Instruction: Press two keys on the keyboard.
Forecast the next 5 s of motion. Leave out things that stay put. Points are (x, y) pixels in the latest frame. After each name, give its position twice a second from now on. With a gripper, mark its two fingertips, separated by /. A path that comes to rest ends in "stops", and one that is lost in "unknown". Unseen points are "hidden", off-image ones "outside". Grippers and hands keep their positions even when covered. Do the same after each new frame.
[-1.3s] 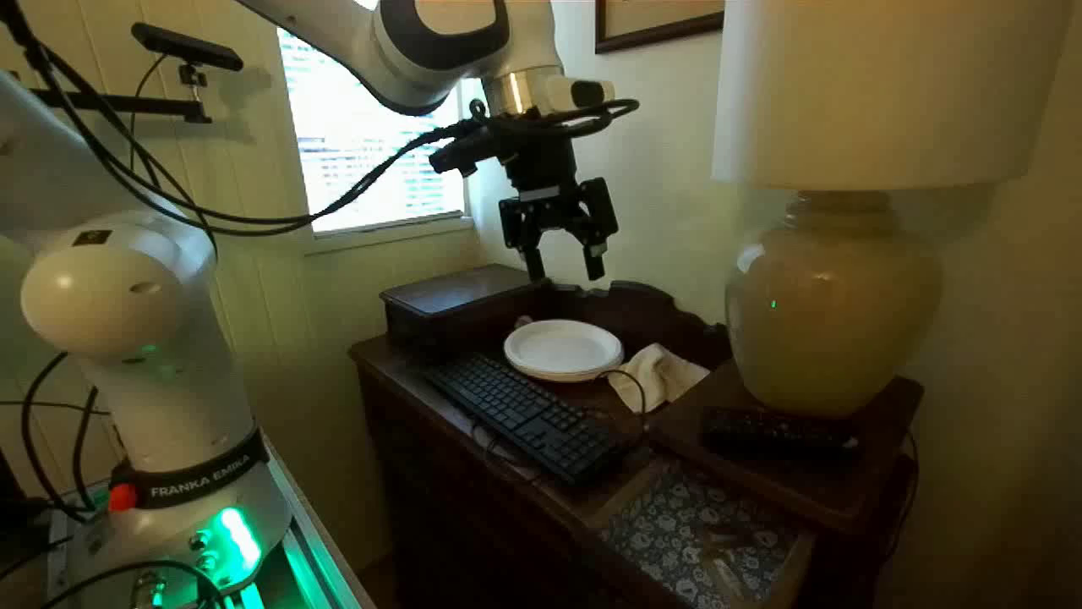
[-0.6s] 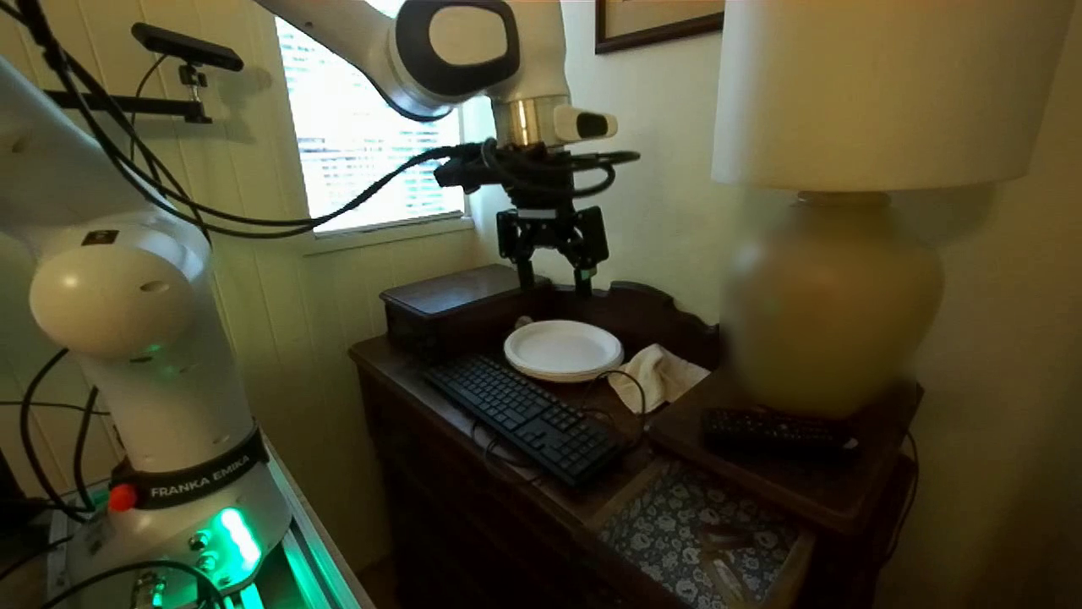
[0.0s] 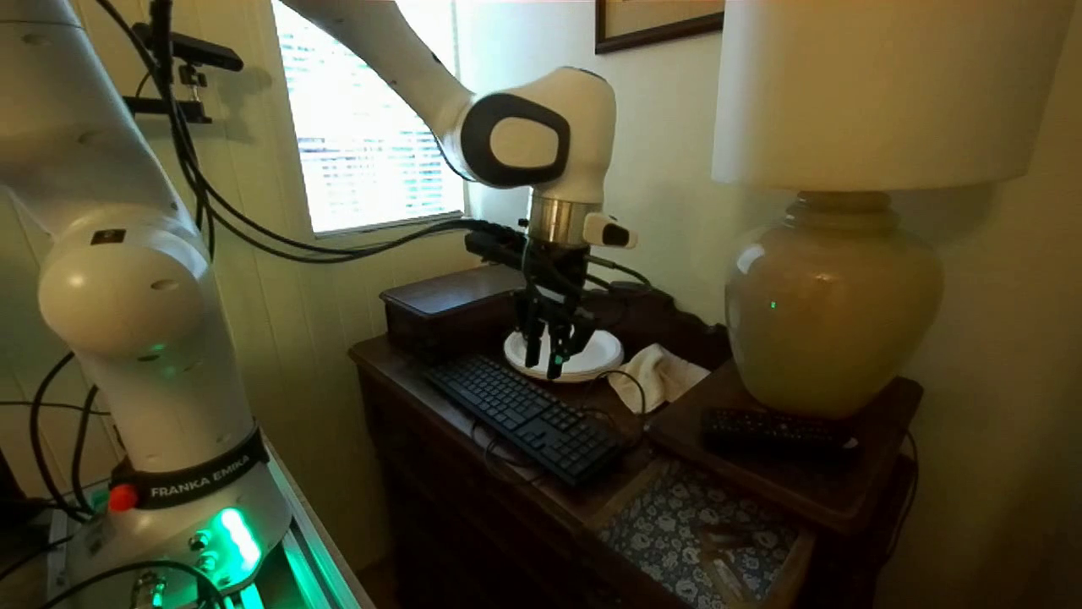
gripper: (555, 378)/(534, 368) (564, 413)/(564, 413) (566, 430)/(565, 430) (568, 443)/(567, 443) (574, 457)/(574, 457) (574, 465)/(574, 465) (573, 469)/(573, 469) (577, 457)/(577, 457) (572, 415)/(571, 415) (570, 400)/(569, 400) (563, 414)/(563, 414)

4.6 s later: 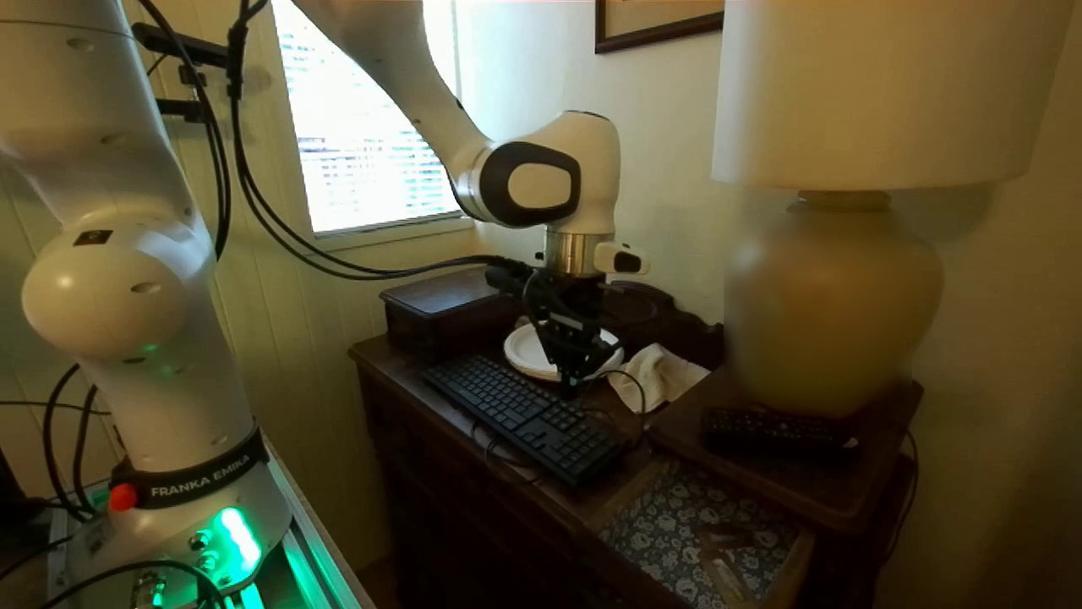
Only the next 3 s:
gripper: (570, 399)/(570, 399) (565, 420)/(565, 420) (580, 451)/(580, 450) (580, 471)/(580, 470) (583, 474)/(582, 474) (588, 452)/(588, 452) (573, 379)/(563, 375)

